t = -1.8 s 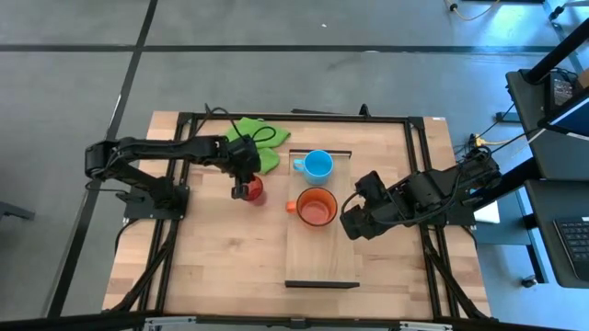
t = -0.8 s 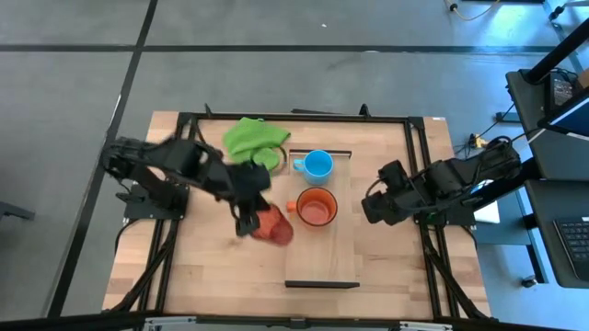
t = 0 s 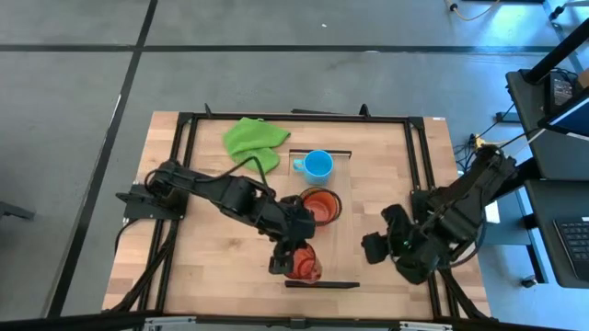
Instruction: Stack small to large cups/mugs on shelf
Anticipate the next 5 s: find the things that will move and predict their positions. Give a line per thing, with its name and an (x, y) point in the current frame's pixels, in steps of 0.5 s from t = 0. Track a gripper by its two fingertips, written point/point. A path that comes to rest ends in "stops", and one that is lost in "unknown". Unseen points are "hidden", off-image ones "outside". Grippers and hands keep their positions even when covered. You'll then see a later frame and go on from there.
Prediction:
red translucent cup: (302, 263) (310, 257) (316, 246) (316, 249) (316, 253) stops
robot's left gripper: (304, 245)/(304, 246) (317, 242)/(317, 242) (321, 232)/(321, 232) (320, 233)/(320, 234) (320, 235)/(320, 236) (323, 239)/(322, 243) (326, 238)/(325, 243) (326, 236)/(325, 241) (313, 220)/(312, 225) (253, 204)/(252, 210) (220, 193)/(218, 198)
robot's right gripper: (363, 243)/(373, 240) (348, 258)/(358, 256) (351, 258)/(352, 257) (345, 254)/(345, 254) (336, 258)/(336, 258) (335, 256)/(335, 256) (332, 259)/(333, 259) (331, 258)/(332, 258) (336, 247)/(337, 246) (325, 240)/(325, 238) (344, 202)/(343, 200)

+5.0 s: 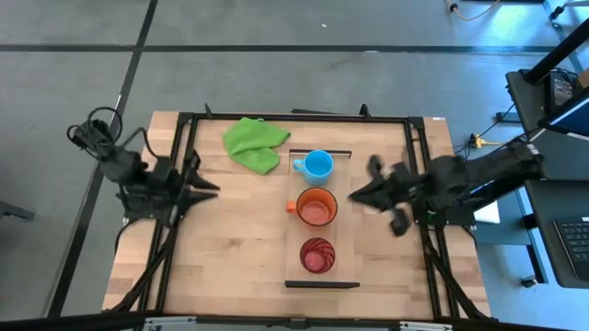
robot's left gripper: (220, 193)/(218, 198) (202, 151)/(202, 155) (211, 151)/(212, 154) (216, 152)/(217, 155) (219, 159)/(221, 161) (220, 163)/(222, 166) (224, 168)/(225, 171) stops
robot's right gripper: (344, 202)/(343, 200) (402, 172)/(402, 170) (400, 171)/(399, 169) (391, 176)/(391, 174) (384, 182)/(383, 180) (379, 186)/(379, 184) stops

